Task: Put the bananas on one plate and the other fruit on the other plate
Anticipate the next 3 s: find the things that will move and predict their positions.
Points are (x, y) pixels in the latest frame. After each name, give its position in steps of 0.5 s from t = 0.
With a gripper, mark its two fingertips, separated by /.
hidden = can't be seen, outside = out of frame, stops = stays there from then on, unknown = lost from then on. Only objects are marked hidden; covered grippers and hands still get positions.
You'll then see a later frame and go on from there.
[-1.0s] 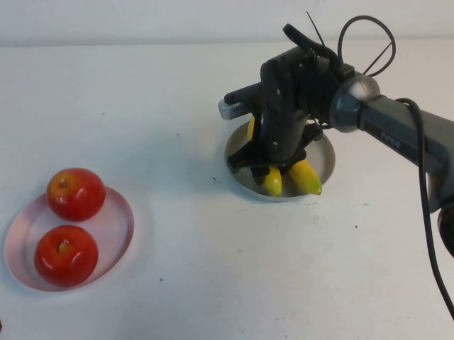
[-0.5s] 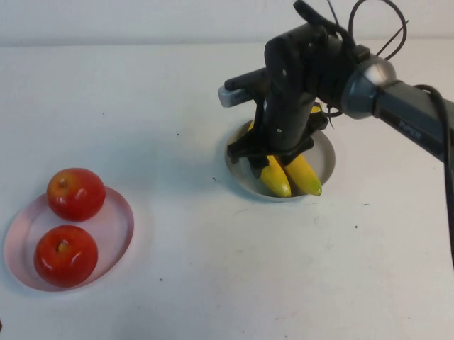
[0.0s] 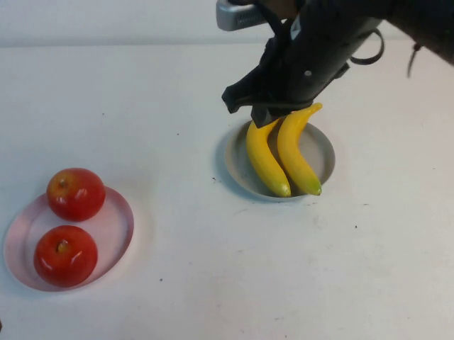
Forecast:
robot's right gripper: (262, 120)/(263, 120) (333, 186)/(333, 186) (370, 202)/(370, 202) outside outside outside outside

